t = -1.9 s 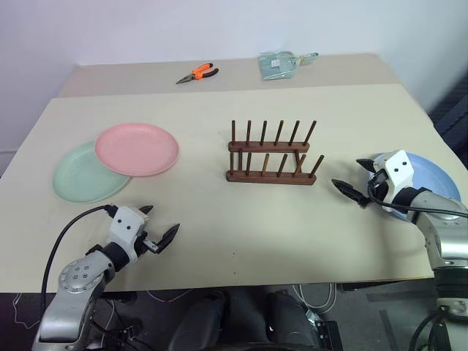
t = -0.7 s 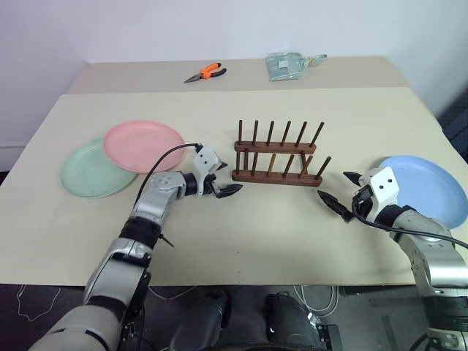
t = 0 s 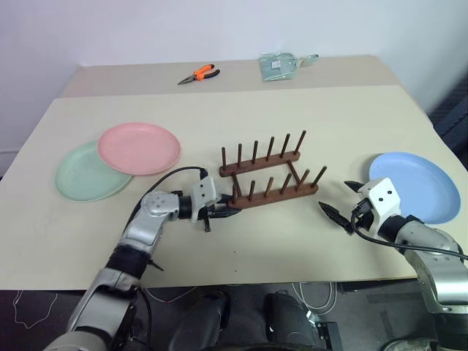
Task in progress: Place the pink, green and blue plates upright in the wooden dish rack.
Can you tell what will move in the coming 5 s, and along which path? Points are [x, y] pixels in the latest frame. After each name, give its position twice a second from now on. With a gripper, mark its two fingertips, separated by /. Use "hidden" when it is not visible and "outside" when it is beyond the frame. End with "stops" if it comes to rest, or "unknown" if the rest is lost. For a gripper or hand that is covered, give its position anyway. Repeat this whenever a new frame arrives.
wooden dish rack: [270, 175] [270, 180] [269, 184] [265, 160] [263, 160] [262, 160] [262, 159] [261, 159] [261, 159] [259, 158] [256, 157]
pink plate: [139, 148] [143, 148] [145, 148] [141, 149] [138, 149] [136, 148] [156, 108] [228, 76] [254, 87] [277, 99] [304, 109]
green plate: [96, 170] [100, 169] [102, 168] [99, 170] [94, 170] [92, 169] [93, 169] [91, 169] [90, 169] [88, 170] [86, 172]
blue plate: [415, 188] [417, 190] [418, 189] [412, 187] [411, 187] [409, 186] [409, 186] [408, 185] [407, 185] [405, 183] [402, 180]
left gripper: [235, 197]/[242, 210] [235, 216]/[238, 223] [238, 224]/[241, 227] [226, 189]/[228, 192] [108, 131]/[117, 148] [106, 149]/[111, 156] [120, 116]/[124, 119] [182, 77]/[186, 80] [167, 67]/[188, 51] [182, 100]/[206, 98] [209, 143]/[233, 162]
right gripper: [344, 182]/[318, 202] [325, 199]/[312, 209] [305, 209]/[303, 212] [291, 187]/[288, 192] [269, 187]/[256, 212] [265, 187]/[250, 216] [271, 140]/[255, 180] [251, 107]/[244, 140] [251, 117]/[252, 129] [275, 118]/[274, 122] [303, 115]/[298, 116]

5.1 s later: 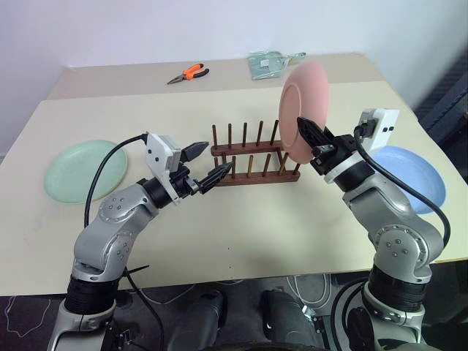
pink plate: [303, 113] [298, 132] [295, 132] [304, 133] [301, 133] [296, 132] stops
green plate: [86, 172] [86, 172] [80, 173] [96, 166] [145, 127] [215, 75] [235, 69] [246, 49] [247, 95] [255, 117] [257, 127]
blue plate: [402, 180] [402, 180] [396, 178] [405, 184] [402, 182] [397, 179] stops
left gripper: [209, 143]/[233, 162] [208, 151]/[233, 174] [89, 139]/[122, 138] [64, 183]/[72, 179] [105, 140]/[109, 143] [163, 76]/[168, 78] [159, 92]/[172, 93] [119, 132]/[152, 139] [178, 169]/[202, 183] [197, 178]/[219, 195] [202, 182]/[223, 200]
right gripper: [301, 117]/[297, 118] [320, 102]/[299, 110] [279, 61]/[248, 116] [227, 122]/[213, 168] [226, 123]/[216, 167] [220, 118]/[217, 147] [224, 111]/[221, 117] [244, 77]/[227, 83] [249, 87]/[244, 88] [256, 97]/[251, 97] [312, 84]/[291, 92]

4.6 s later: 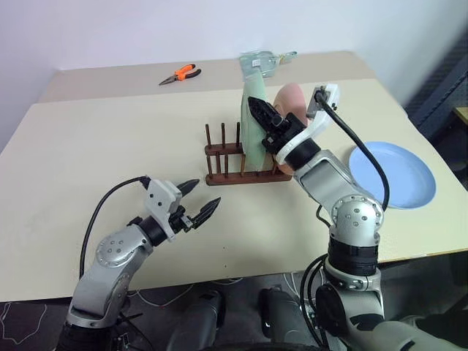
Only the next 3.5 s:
green plate: [254, 123] [258, 128] [259, 132] [256, 131] [255, 131] [251, 130] [247, 130] [246, 130]
blue plate: [392, 175] [397, 178] [399, 178] [401, 176] [354, 71] [250, 40] [209, 90] [210, 123]
left gripper: [200, 180]/[221, 197] [202, 182]/[223, 201] [208, 185]/[228, 204] [214, 185]/[232, 205] [190, 176]/[210, 193] [161, 174]/[184, 188] [154, 175]/[178, 189] [159, 176]/[183, 190]
right gripper: [253, 97]/[248, 97] [327, 81]/[302, 91] [380, 104]/[343, 117] [373, 174]/[359, 178] [351, 69]/[346, 71] [258, 15]/[253, 15] [210, 53]/[205, 54] [208, 70]/[198, 70]

